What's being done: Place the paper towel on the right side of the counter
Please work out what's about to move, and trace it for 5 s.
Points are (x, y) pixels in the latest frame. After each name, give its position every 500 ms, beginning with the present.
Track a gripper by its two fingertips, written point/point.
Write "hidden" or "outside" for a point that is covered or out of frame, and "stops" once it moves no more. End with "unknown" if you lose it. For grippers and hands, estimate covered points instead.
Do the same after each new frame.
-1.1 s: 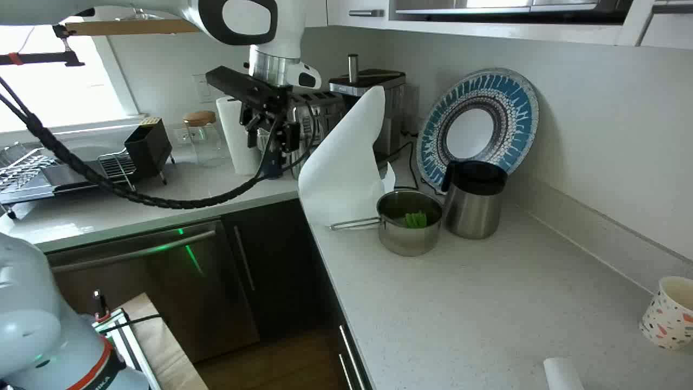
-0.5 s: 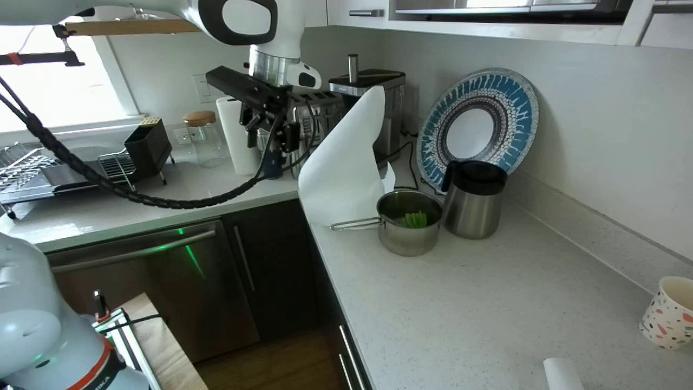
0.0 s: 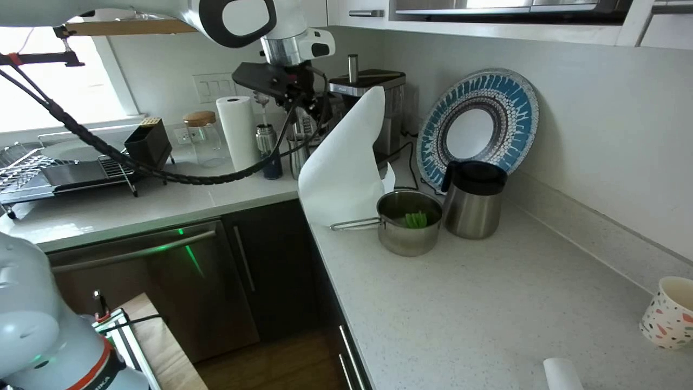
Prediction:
white paper towel: (344, 171) (344, 171) (344, 171) (344, 173) (343, 175) (341, 184) (339, 204) stops
gripper: (323, 135)/(296, 125) (356, 115)/(332, 108) (359, 117)/(336, 110) (355, 124)/(339, 120) (362, 114)/(349, 111) (361, 111)/(330, 102) (362, 144)/(332, 134) (353, 162)/(322, 154) (355, 167)/(326, 158) (365, 169)/(335, 162) (374, 179)/(344, 171)

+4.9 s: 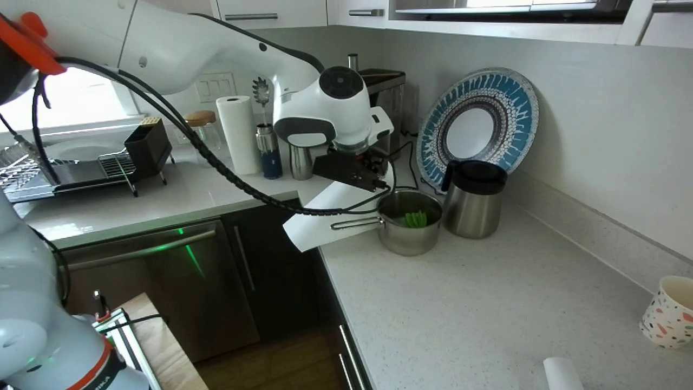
white paper towel: (338, 208) (336, 210) (341, 206) (347, 192) (358, 182) (402, 184) (440, 181) (462, 178) (482, 193) (514, 252) (542, 333)
metal wire ring holder: hidden hidden hidden hidden hidden (319, 186) (296, 213) (294, 301) (310, 363) (320, 372) (325, 381)
gripper: (373, 177)/(344, 169) (364, 185)/(345, 180) (366, 188)/(363, 188) (383, 168)/(382, 168) (401, 160)/(401, 160) (445, 161)/(445, 161) (505, 155)/(505, 155) (537, 152)/(537, 152) (548, 169)/(547, 169) (611, 229)/(610, 229) (616, 282)/(601, 280)

